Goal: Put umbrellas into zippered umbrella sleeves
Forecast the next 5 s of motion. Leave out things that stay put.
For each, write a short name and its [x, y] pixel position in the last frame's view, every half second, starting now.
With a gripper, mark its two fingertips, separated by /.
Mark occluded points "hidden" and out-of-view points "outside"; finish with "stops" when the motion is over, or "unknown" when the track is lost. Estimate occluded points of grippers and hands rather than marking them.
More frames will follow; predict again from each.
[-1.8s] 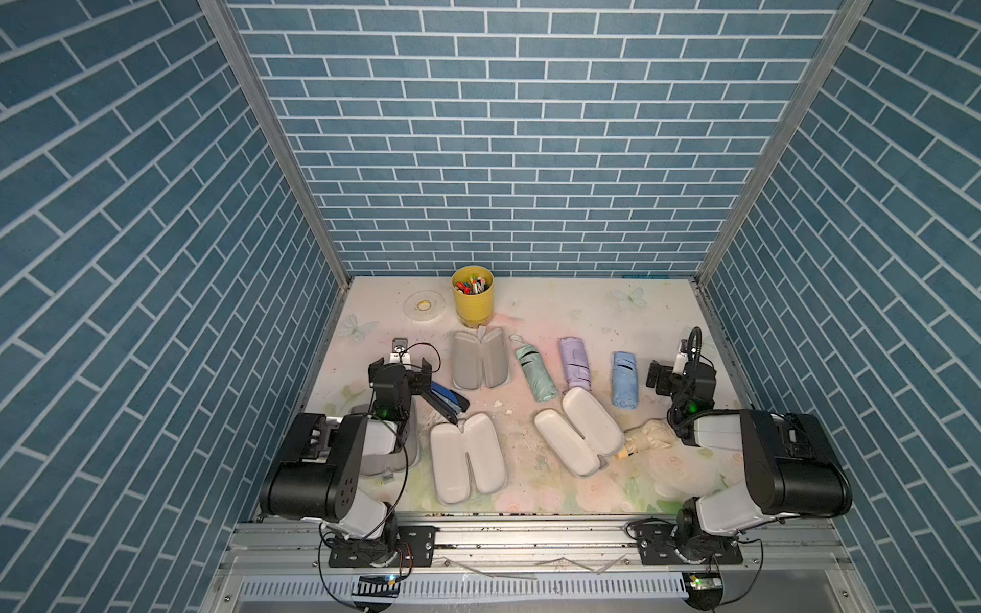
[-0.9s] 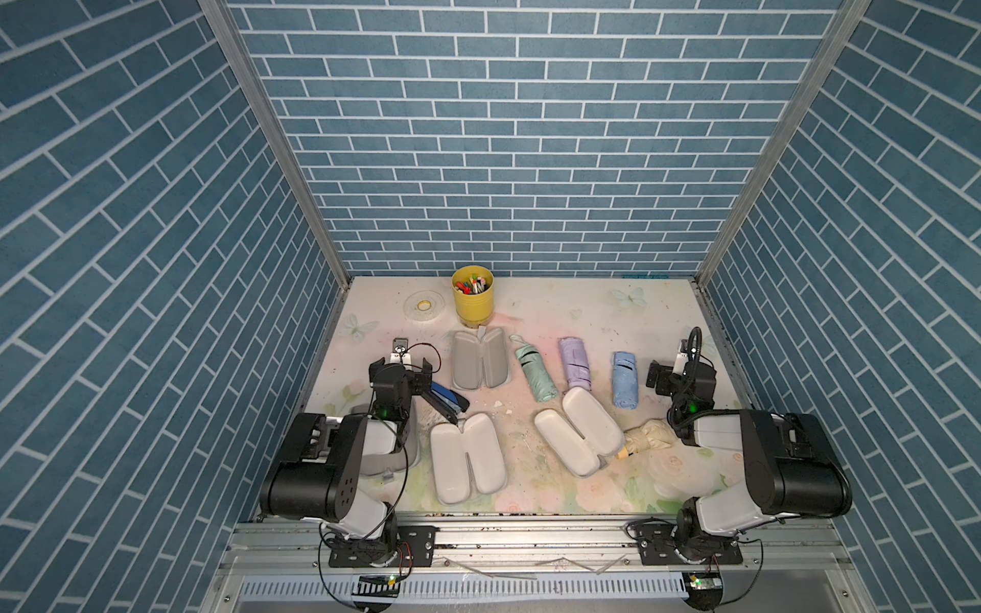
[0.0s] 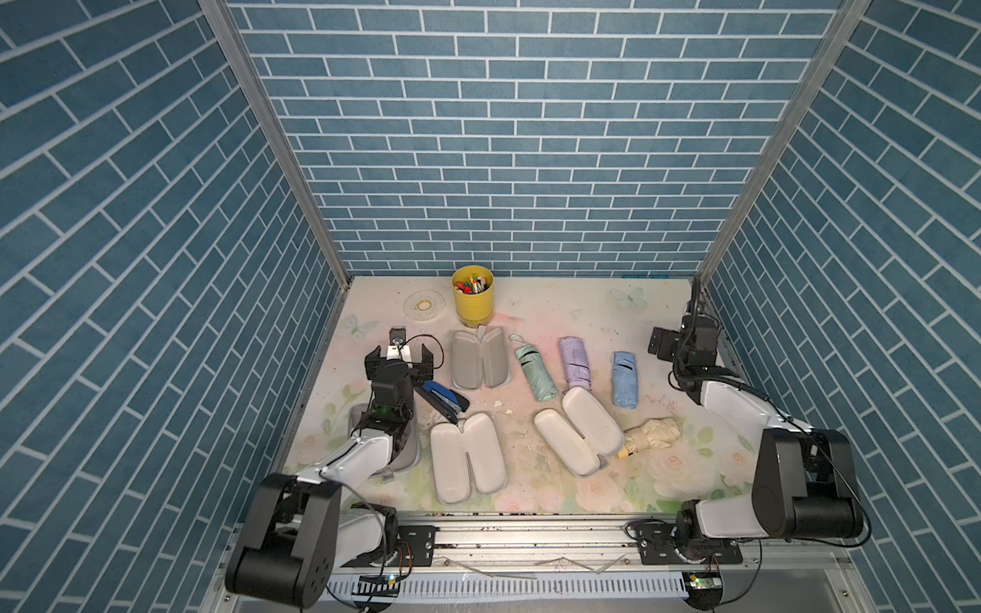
beige folded umbrella: [650, 437] [650, 437] [650, 437] [650, 437] [650, 437] [650, 437] [650, 437] [635, 430] [611, 419] [590, 413] [582, 424]
robot's left gripper: [381, 348]/[422, 347] [376, 344]/[417, 331] [414, 400]/[451, 397] [424, 427]/[458, 421] [452, 410]/[483, 405] [485, 412]/[520, 411] [525, 440]/[559, 443] [535, 435]/[563, 436] [539, 431]/[561, 430] [547, 435]/[558, 433] [552, 437]/[553, 437]
robot's right gripper: [658, 334]/[697, 342] [656, 346]/[685, 358] [562, 393]/[583, 390] [549, 434]/[570, 426] [554, 444]/[556, 443] [561, 416]/[581, 416] [647, 426]/[675, 450] [647, 425]/[669, 445] [675, 394]/[688, 401] [573, 390]/[586, 389] [561, 413]/[574, 412]

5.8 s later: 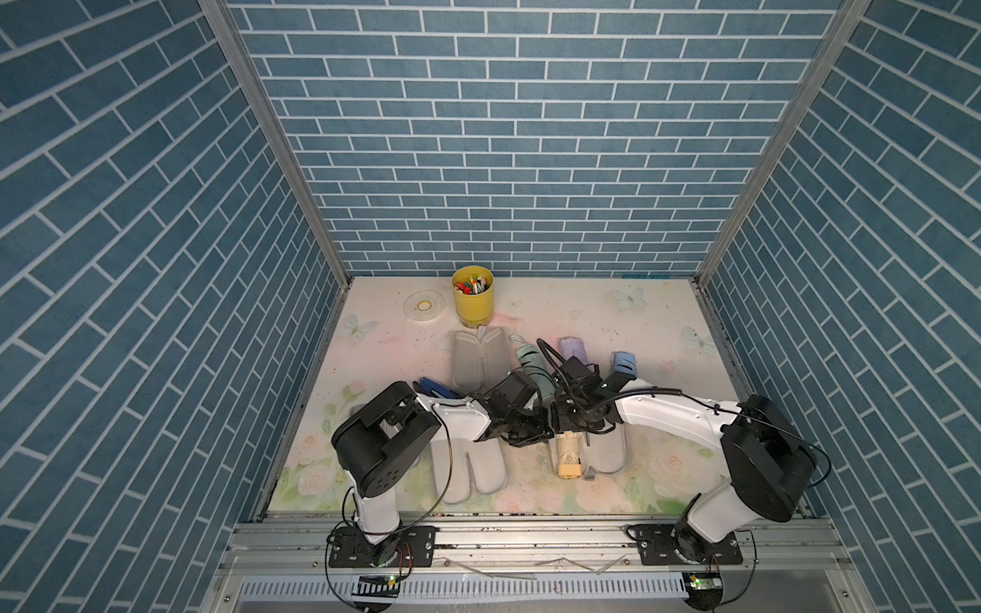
beige zippered umbrella sleeve: [586, 435] [584, 435] [579, 436] [570, 437] [567, 438] [564, 438] [562, 435] [559, 413] [558, 375] [559, 362] [552, 362]
robot's left gripper: [552, 435]/[553, 435] [542, 433]/[553, 429] [553, 436]/[568, 429] [547, 434]/[561, 426] [542, 435]/[562, 424] [541, 441]/[558, 433] [549, 446]/[562, 440] [555, 431]/[559, 427] [559, 380]/[562, 377] [542, 363]/[550, 350] [537, 362]/[549, 351]
robot's right gripper: [554, 423]/[579, 422] [606, 414]/[632, 423] [584, 422]/[606, 428] [560, 429]/[580, 427] [556, 437]/[566, 435] [581, 438]/[597, 442] [569, 440]/[581, 444] [571, 428]/[587, 437] [563, 387]/[567, 391] [559, 379]/[562, 383] [553, 377]/[557, 381]

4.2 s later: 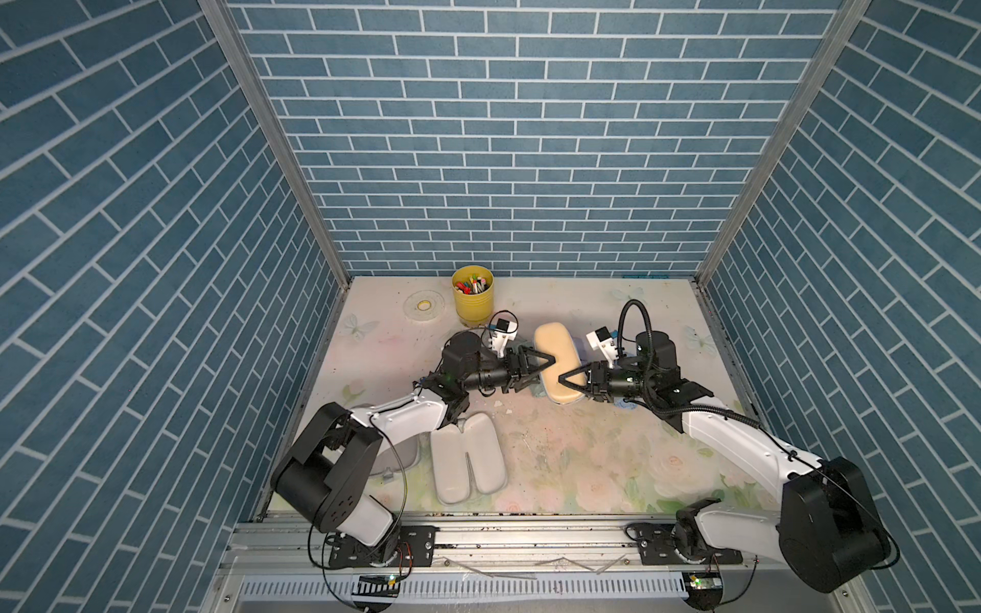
beige zippered umbrella sleeve: [558, 362] [559, 362] [547, 362] [534, 349] [522, 344] [520, 363] [521, 363] [522, 362] [526, 368] [530, 377] [531, 378]
robot's left gripper: [546, 370]/[554, 360] [544, 363]/[551, 351] [541, 357]/[552, 347] [536, 336]/[540, 331] [529, 333]/[533, 333] [529, 352]/[533, 353] [530, 347]/[535, 347] [532, 347]/[537, 347] [534, 359]/[538, 360] [538, 368]/[543, 370] [539, 367]/[545, 369]
robot's right gripper: [561, 379]/[564, 383] [558, 378]/[562, 383] [549, 378]/[553, 382] [550, 370]/[557, 375] [561, 382]/[568, 377] [544, 392]/[551, 380] [534, 392]/[541, 380] [536, 381]/[540, 375] [549, 362]/[550, 362] [559, 346]/[569, 336] [552, 348]/[564, 344]

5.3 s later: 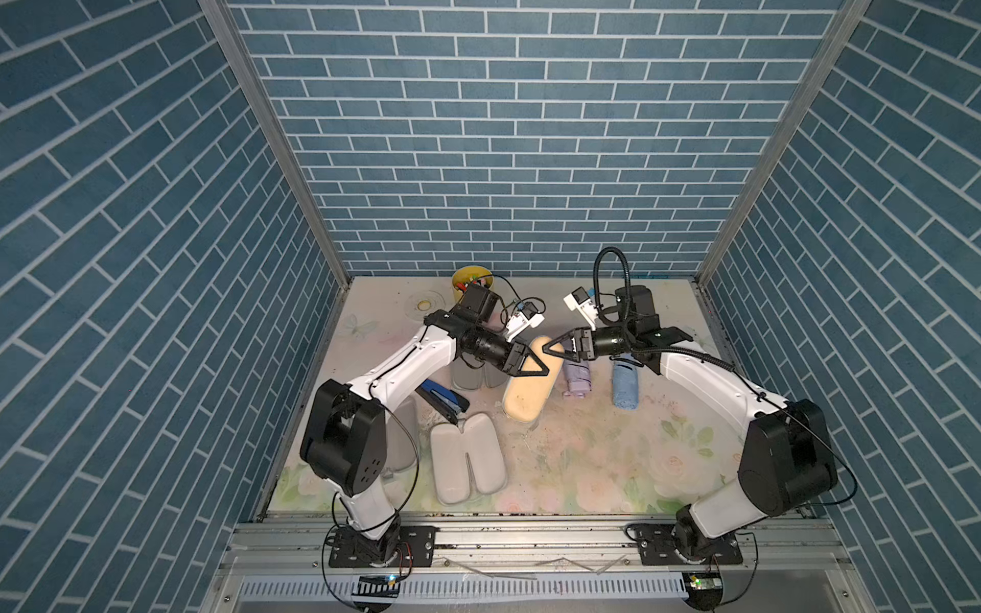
beige zippered umbrella sleeve: [533, 380] [533, 360] [540, 333] [529, 328] [521, 329] [527, 335] [531, 340] [535, 344] [538, 349] stops
robot's left gripper: [543, 369]/[548, 371] [531, 346]/[543, 350] [503, 366]/[521, 349] [522, 336]/[526, 325] [510, 332]/[513, 324] [515, 336]/[518, 329] [516, 338]/[518, 331] [520, 340]/[522, 333] [528, 347]/[532, 343] [528, 349]/[532, 345] [530, 339]/[536, 331]
robot's right gripper: [543, 349]/[549, 348] [542, 337]/[543, 338] [555, 316]/[559, 321] [549, 315]/[551, 321] [572, 347]/[582, 344] [559, 366]/[572, 359] [559, 355]/[561, 354] [569, 345]/[576, 340] [568, 348]/[579, 352] [572, 346]/[580, 354] [552, 352]/[553, 353]

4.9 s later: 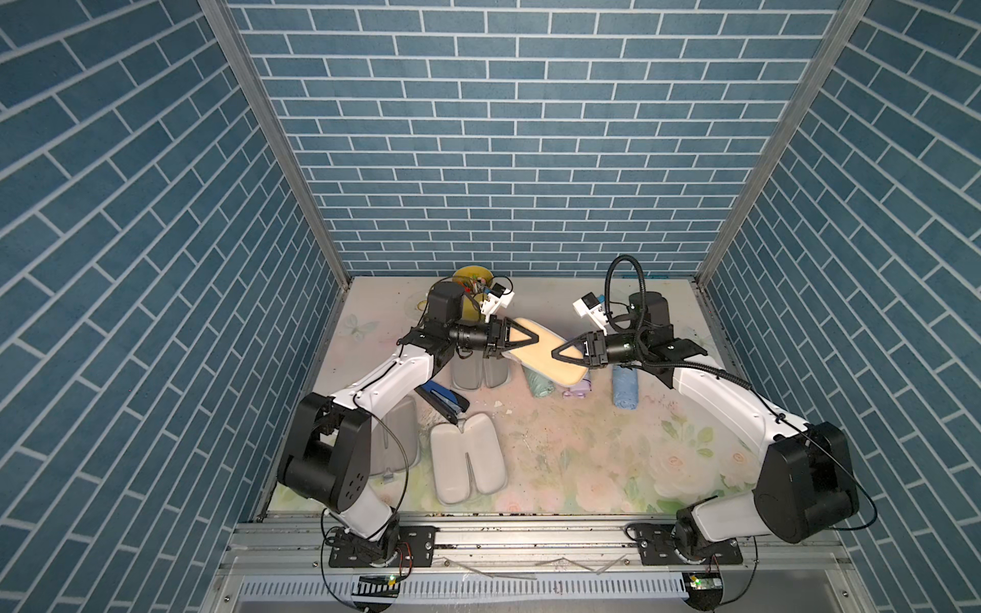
beige zippered umbrella sleeve: [546, 351] [530, 333] [513, 322] [508, 323] [514, 332] [519, 331] [522, 332] [533, 352] [535, 360] [544, 359] [546, 345]
robot's left gripper: [533, 344]/[537, 338] [509, 348]/[520, 333] [515, 328]/[516, 322] [500, 325]/[501, 318] [514, 337]/[516, 329] [518, 336]/[521, 328] [517, 335]/[521, 328] [530, 355]/[536, 351] [531, 363]/[537, 360] [538, 360]/[545, 355] [516, 360]/[527, 344]
robot's right gripper: [553, 354]/[554, 356] [534, 335]/[537, 339] [520, 328]/[525, 336] [563, 328]/[576, 333] [541, 370]/[557, 361] [533, 366]/[544, 359] [546, 359]/[546, 359] [553, 351]/[553, 351] [563, 342]/[579, 340] [546, 325]/[548, 327] [564, 320]/[568, 326]

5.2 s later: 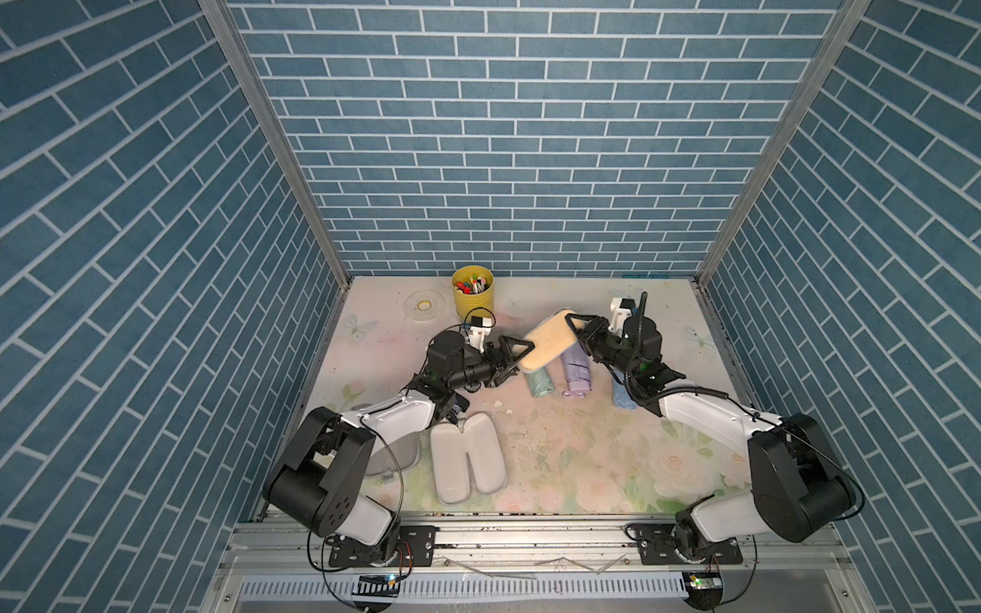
beige zippered umbrella sleeve: [547, 340] [549, 339] [540, 331] [541, 334] [539, 339] [539, 346] [551, 360] [575, 367] [600, 357] [631, 343] [658, 329]
robot's left gripper: [522, 362]/[533, 346] [533, 349]/[536, 343] [522, 341]/[525, 334] [523, 346]/[526, 339] [519, 344]/[522, 337] [514, 352]/[520, 348] [525, 370]/[531, 369] [565, 377]/[572, 373] [594, 369]/[600, 365] [595, 367]/[606, 363] [520, 351]/[541, 347]
robot's right gripper: [568, 317]/[571, 323] [574, 316]/[578, 330] [564, 353]/[581, 351] [559, 348]/[572, 344] [575, 339]/[575, 339] [576, 341]/[576, 341] [580, 339]/[584, 335] [620, 352]/[641, 359] [606, 346]/[630, 372] [604, 339]/[617, 352] [660, 327]/[675, 333]

